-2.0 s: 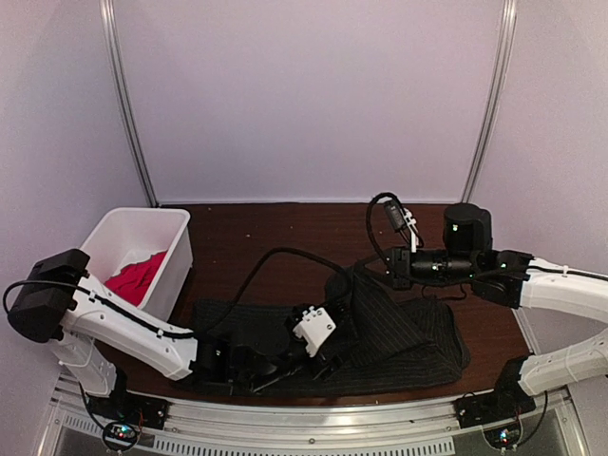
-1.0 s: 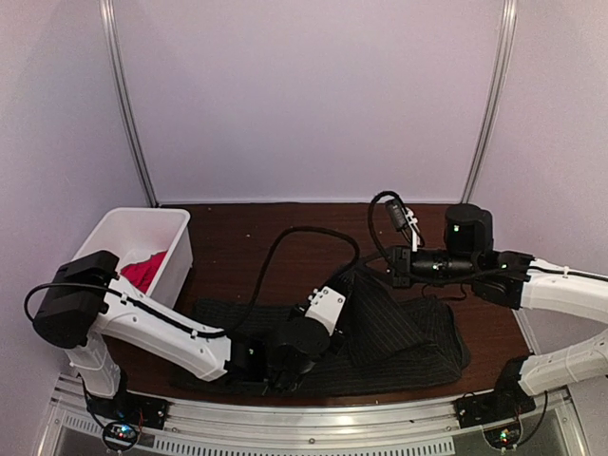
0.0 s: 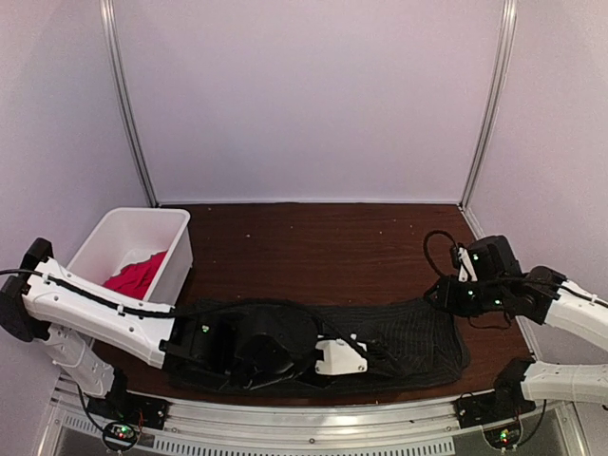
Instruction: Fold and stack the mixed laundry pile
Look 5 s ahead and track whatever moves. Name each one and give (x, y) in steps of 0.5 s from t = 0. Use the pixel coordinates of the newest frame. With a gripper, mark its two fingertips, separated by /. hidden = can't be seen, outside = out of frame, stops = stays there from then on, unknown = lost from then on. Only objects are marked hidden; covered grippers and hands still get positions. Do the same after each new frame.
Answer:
dark pinstriped shirt: (319, 348) (319, 348) (319, 348) (319, 348) (319, 348) (321, 347) (329, 343) stops
robot's left gripper: (353, 336)/(353, 337) (352, 346)/(352, 347) (350, 345)/(350, 346) (342, 330)/(342, 331) (342, 330)/(342, 331) (342, 332)/(342, 333) (338, 328)/(338, 328) (343, 350)/(343, 350) (289, 347)/(289, 347) (270, 337)/(270, 337) (240, 300)/(249, 309)
robot's right gripper: (424, 296)/(436, 300) (435, 299)/(446, 304) (423, 300)/(431, 303) (442, 284)/(442, 284) (430, 292)/(438, 297) (425, 304)/(430, 307) (436, 292)/(436, 292) (432, 282)/(448, 291) (424, 278)/(437, 284) (410, 287)/(421, 290) (402, 293)/(413, 294)

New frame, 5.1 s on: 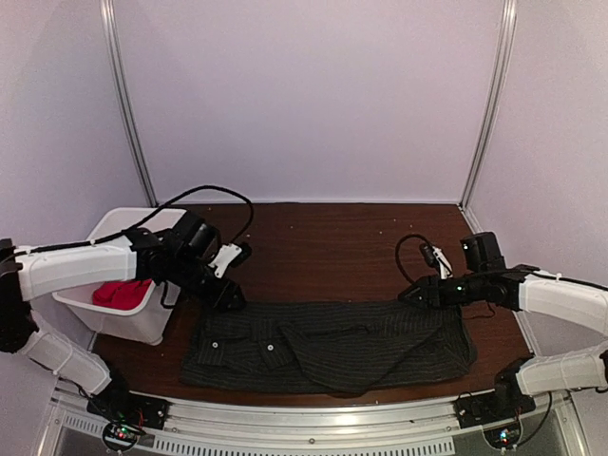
robot's left gripper: (234, 299)/(246, 306) (252, 339)/(264, 343) (261, 344)/(273, 345) (260, 347)/(272, 347) (260, 354)/(273, 352) (275, 344)/(276, 344) (270, 325)/(270, 325) (237, 323)/(237, 323) (224, 347)/(238, 352) (233, 322)/(251, 329) (251, 328)/(256, 330)
robot's right gripper: (398, 298)/(409, 299) (395, 314)/(407, 314) (396, 317)/(409, 317) (396, 318)/(409, 318) (398, 318)/(410, 318) (399, 315)/(412, 316) (400, 314)/(413, 315) (399, 314)/(413, 314) (398, 322)/(412, 322) (401, 326)/(418, 326) (402, 321)/(420, 322)

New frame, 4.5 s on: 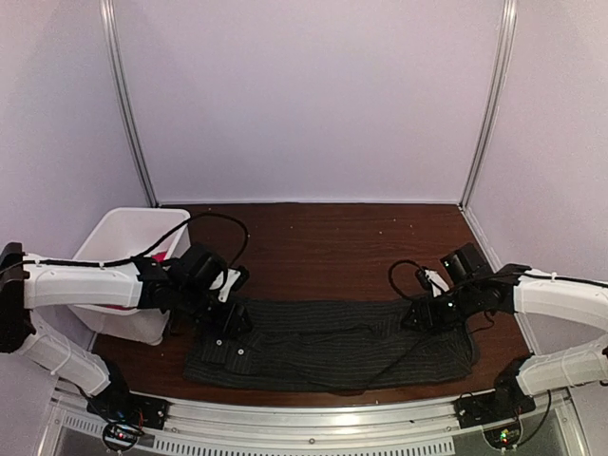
robot's left gripper: (234, 322)/(252, 329) (253, 328)/(256, 330) (241, 296)/(241, 296) (224, 303)/(224, 303) (219, 298)/(235, 303) (296, 291)/(305, 305) (326, 319)/(329, 332) (330, 319)/(332, 330) (328, 325)/(328, 326) (313, 311)/(314, 312) (306, 291)/(313, 305)
robot's right gripper: (401, 326)/(419, 326) (402, 321)/(420, 322) (404, 314)/(422, 314) (404, 306)/(423, 307) (393, 302)/(409, 302) (394, 311)/(412, 311) (406, 320)/(424, 320) (407, 316)/(425, 317) (403, 297)/(421, 298) (412, 301)/(428, 303) (401, 275)/(415, 277)

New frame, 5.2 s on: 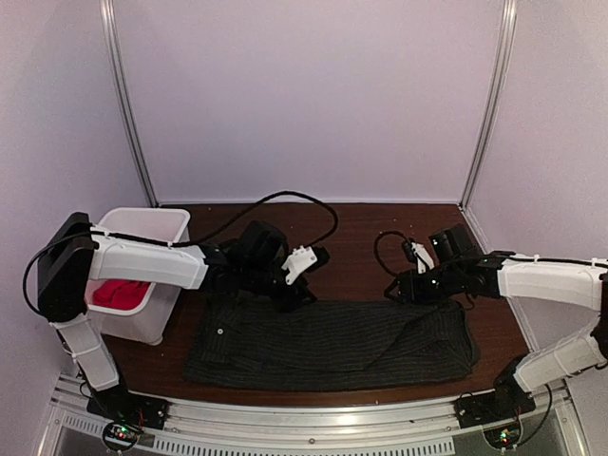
dark pinstriped shirt: (332, 344) (333, 337) (308, 306) (312, 307) (323, 309) (331, 310) (331, 309) (328, 307) (334, 297) stops
robot's left gripper: (307, 286)/(315, 301) (284, 307)/(294, 319) (240, 271)/(271, 287) (256, 280)/(260, 283) (268, 320)/(268, 320) (305, 335)/(306, 337) (294, 349)/(296, 353) (289, 380)/(291, 384) (265, 380)/(273, 393) (270, 357)/(287, 361) (297, 363)/(306, 363)
robot's right gripper: (386, 294)/(398, 295) (402, 312)/(416, 314) (351, 238)/(363, 237) (353, 219)/(366, 220) (361, 264)/(373, 264) (342, 236)/(354, 236) (339, 242)/(350, 243) (333, 296)/(342, 296) (340, 282)/(350, 284) (375, 304)/(388, 306) (386, 338)/(396, 341)

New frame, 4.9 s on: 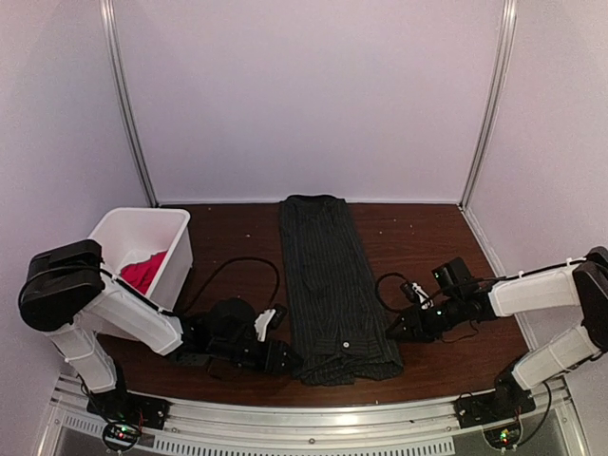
dark pinstriped shirt: (334, 296) (334, 300) (335, 303) (332, 290) (331, 271) (329, 264) (327, 287) (333, 279) stops
robot's left gripper: (291, 363)/(303, 363) (302, 366)/(307, 366) (292, 381)/(292, 381) (299, 364)/(299, 364) (293, 280)/(293, 280) (287, 277)/(287, 277) (285, 303)/(285, 303) (289, 289)/(289, 289) (263, 273)/(278, 272) (287, 313)/(295, 317) (290, 314)/(298, 318)
robot's right gripper: (386, 335)/(397, 338) (384, 353)/(392, 356) (388, 371)/(388, 371) (381, 343)/(381, 343) (379, 275)/(379, 275) (361, 272)/(361, 272) (361, 306)/(361, 306) (371, 291)/(371, 291) (375, 260)/(386, 266) (366, 306)/(373, 309) (340, 290)/(345, 291)

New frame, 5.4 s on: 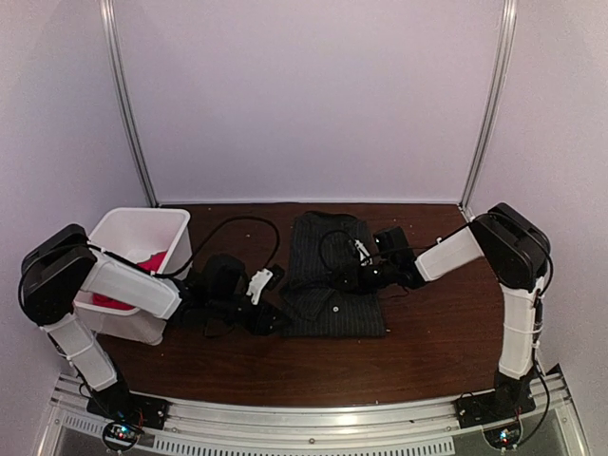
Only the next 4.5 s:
dark pinstriped shirt: (333, 277) (333, 277) (333, 277) (333, 277) (333, 277) (336, 272) (337, 270) (333, 279) (326, 293) (320, 305)
robot's left gripper: (282, 317)/(291, 323) (305, 295)/(314, 302) (312, 244)/(322, 249) (262, 248)/(277, 250) (243, 264)/(259, 267) (254, 279)/(266, 282) (301, 290)/(308, 295) (314, 268)/(322, 271) (311, 272)/(319, 275) (276, 278)/(289, 286)
robot's right gripper: (331, 284)/(336, 286) (338, 253)/(346, 257) (349, 280)/(357, 282) (318, 315)/(331, 317) (310, 292)/(313, 294) (334, 265)/(336, 269) (337, 251)/(340, 261) (344, 241)/(351, 247) (344, 278)/(352, 280) (341, 288)/(354, 290)

